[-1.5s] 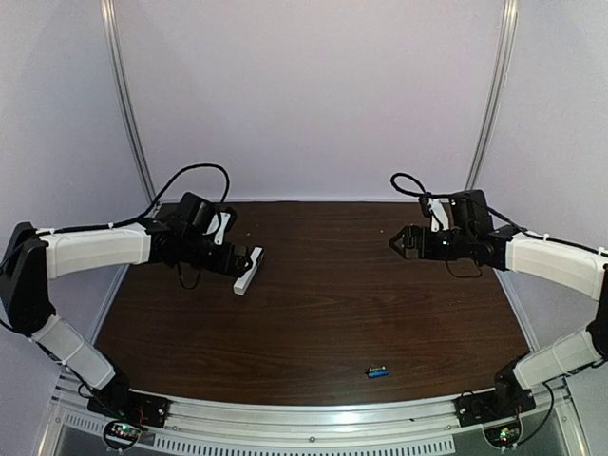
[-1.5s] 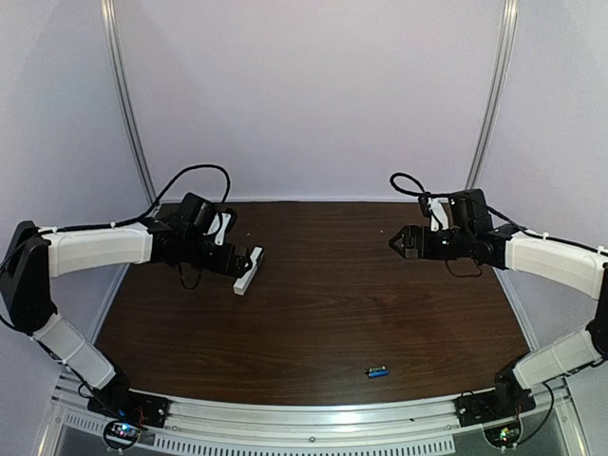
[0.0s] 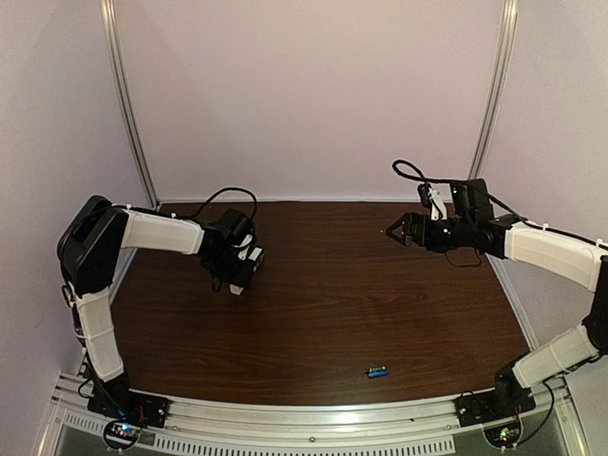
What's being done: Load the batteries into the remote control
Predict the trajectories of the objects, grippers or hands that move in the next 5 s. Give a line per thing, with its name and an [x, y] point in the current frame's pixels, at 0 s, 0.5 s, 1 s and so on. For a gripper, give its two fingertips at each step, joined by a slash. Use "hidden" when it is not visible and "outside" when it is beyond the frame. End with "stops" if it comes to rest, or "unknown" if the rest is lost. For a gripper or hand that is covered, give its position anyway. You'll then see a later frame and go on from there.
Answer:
white remote control: [249, 271] [274, 259] [298, 246] [320, 236] [327, 231] [335, 214] [354, 184] [344, 186] [333, 195] [327, 203] [330, 214]
white battery cover: [246, 270] [271, 257] [296, 244] [318, 233] [326, 228] [334, 211] [354, 179] [345, 182] [334, 190] [327, 199] [331, 210]
left gripper: [251, 280]/[237, 276] [274, 270]/[263, 264] [298, 260]/[289, 252] [318, 251]/[310, 242] [316, 247]/[306, 236] [297, 230]/[269, 204] [289, 216]/[285, 208] [290, 197]/[303, 211] [292, 195]/[295, 212] [296, 197]/[288, 215] [300, 204]/[291, 221]
right gripper: [385, 232]/[393, 231] [369, 225]/[376, 222] [352, 218]/[358, 213] [339, 215]/[344, 207] [338, 220]/[346, 208] [346, 201]/[353, 193] [369, 181]/[374, 166] [362, 188]/[367, 168] [350, 198]/[355, 176] [342, 209]/[346, 184] [350, 224]/[357, 193]

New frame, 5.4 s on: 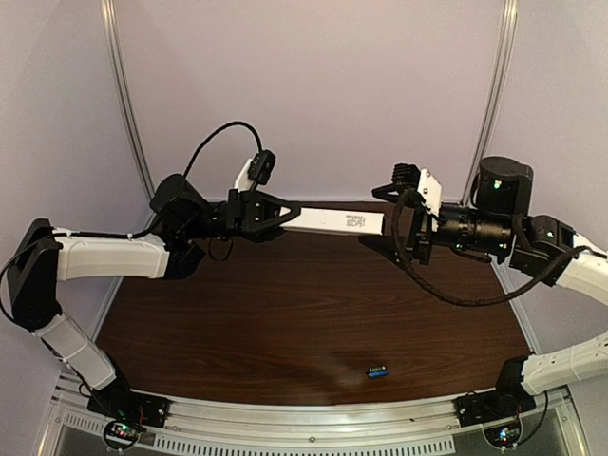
white remote control: [332, 221] [335, 236] [333, 241] [331, 244] [329, 244] [327, 243] [326, 245] [329, 245] [327, 250] stops
white battery cover: [333, 219] [335, 234] [333, 239] [331, 242] [329, 242] [327, 241] [326, 243] [329, 243] stops
left gripper: [301, 211]/[292, 224] [308, 224]/[295, 234] [310, 229]/[297, 236] [311, 233]/[298, 238] [308, 231]/[297, 236] [306, 230]/[296, 234] [302, 232]/[292, 238] [289, 212]/[292, 218] [291, 226]/[293, 232] [297, 231]/[295, 234] [302, 228]/[300, 231]
right gripper: [358, 238]/[372, 192] [355, 255]/[366, 215] [346, 258]/[355, 225] [339, 261]/[348, 234] [338, 260]/[346, 234] [336, 259]/[344, 235] [337, 262]/[346, 237] [341, 261]/[348, 239] [338, 266]/[346, 244] stops

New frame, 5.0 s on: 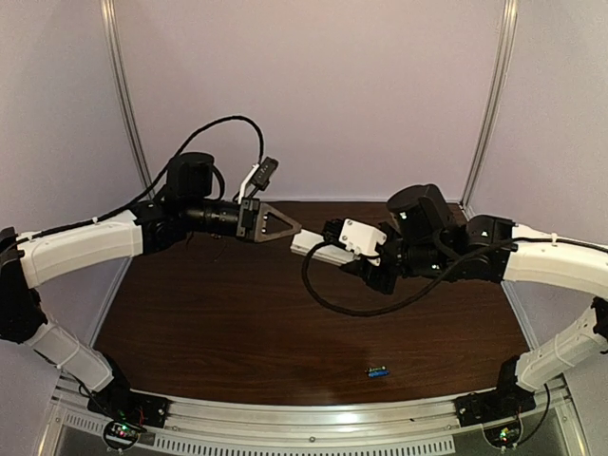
white remote control: [330, 251] [343, 262] [355, 272] [353, 275] [348, 279] [340, 290] [324, 304] [317, 310] [319, 299] [314, 252] [290, 209]
white battery cover: [332, 247] [311, 224] [275, 252] [268, 283] [268, 300] stops
left gripper: [302, 228]/[300, 231] [274, 206]/[272, 210] [245, 239]/[244, 243] [241, 273]/[239, 276] [244, 280]/[234, 288] [244, 251]/[237, 249] [252, 305]/[258, 262] [287, 318]/[292, 284] [296, 309]/[291, 283] [297, 273]/[285, 252] [282, 232]/[266, 220]
right gripper: [339, 267]/[347, 245] [351, 277]/[360, 256] [363, 288]/[373, 267] [361, 292]/[372, 271] [358, 295]/[368, 274] [352, 306]/[362, 282] [338, 319]/[348, 294] [331, 324]/[342, 297] [334, 320]/[343, 282] [349, 236]/[376, 205] [322, 211]/[335, 205]

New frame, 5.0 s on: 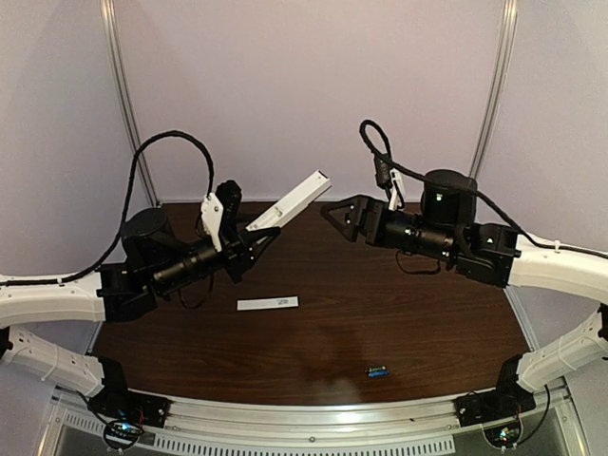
white remote control: [289, 206] [291, 212] [300, 215] [341, 208] [381, 217] [420, 228] [439, 236] [439, 239] stops
blue battery: [378, 374] [378, 374] [378, 374] [378, 374] [378, 374] [378, 374] [378, 374] [378, 374] [377, 376] [365, 378] [332, 385]
left gripper: [281, 230]/[265, 218] [285, 235]/[269, 222] [291, 244]/[266, 219] [295, 253]/[262, 218] [325, 300]/[304, 274] [357, 348]/[347, 332] [375, 375]/[371, 364] [377, 379]/[374, 370] [376, 379]/[374, 372] [365, 382]/[363, 375] [325, 382]/[322, 374]
right gripper: [320, 210]/[333, 205] [306, 198]/[318, 193] [315, 191]/[327, 196] [354, 177]/[368, 190] [393, 188]/[406, 201] [431, 200]/[443, 213] [448, 209]/[461, 221] [447, 212]/[460, 224] stops

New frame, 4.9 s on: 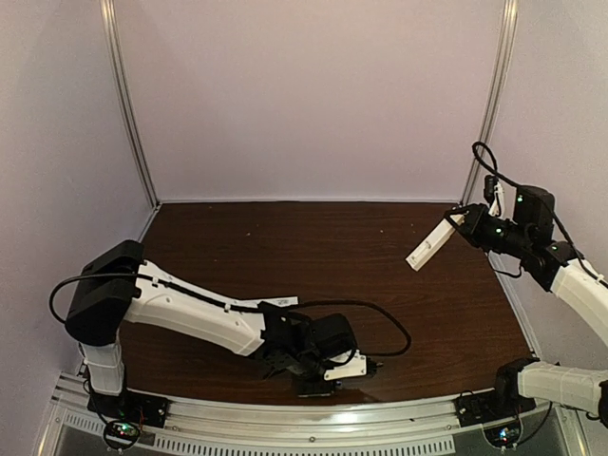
white remote control: [435, 240] [434, 241] [434, 241] [415, 256] [392, 269] [377, 276] [378, 275] [378, 275] [378, 276] [375, 279] [367, 288]
blue battery: [332, 385] hidden hidden [328, 256] [345, 265] [361, 277] [363, 282] [363, 282] [362, 285] [360, 291] [354, 302]
left gripper: [331, 389]/[329, 381] [309, 363]/[305, 356] [300, 351]/[295, 344] [324, 278]/[319, 270] [348, 270]/[342, 263] [364, 282]/[358, 275] [366, 286]/[360, 279] [366, 286]/[360, 279] [365, 290]/[360, 284] [361, 299]/[356, 292] [351, 307]/[348, 299]
right gripper: [444, 214]/[456, 226] [443, 214]/[455, 227] [443, 215]/[455, 227] [423, 228]/[436, 240] [400, 239]/[414, 251] [385, 245]/[399, 257] [386, 245]/[399, 256] [386, 245]/[399, 257] [386, 246]/[399, 258] [382, 250]/[396, 260] [371, 257]/[386, 265]

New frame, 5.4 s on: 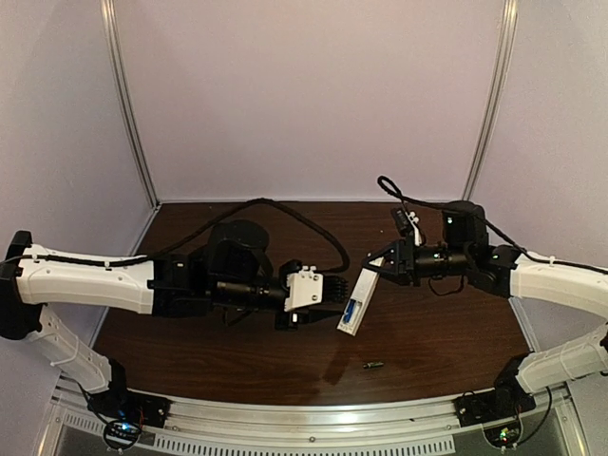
white remote control: [361, 294] [354, 301] [351, 304] [351, 305] [350, 304] [350, 302] [373, 290] [412, 276] [424, 280] [423, 288] [418, 297]
blue battery: [349, 311] [344, 318] [342, 321] [341, 324] [341, 324] [340, 323] [362, 307] [398, 289] [410, 291] [408, 298] [403, 307]
black and green battery: [373, 365] [373, 365] [373, 365] [373, 365] [373, 365] [373, 365] [373, 365] [373, 365] [373, 365] [366, 363] [352, 359]
left gripper: [343, 313]/[342, 304] [346, 316]/[344, 309] [346, 319]/[344, 312] [347, 319]/[344, 312] [345, 321]/[343, 314] [343, 324]/[341, 316] [350, 330]/[347, 311] [368, 364]/[365, 347] [373, 369]/[370, 359] [365, 366]/[363, 360] [351, 362]/[349, 356]
right gripper: [362, 263]/[378, 269] [354, 269]/[372, 274] [349, 271]/[368, 276] [348, 271]/[367, 277] [348, 270]/[367, 276] [348, 268]/[367, 274] [373, 259]/[391, 266] [418, 249]/[432, 260] [432, 254]/[444, 265] [431, 262]/[443, 273] [427, 272]/[440, 283]

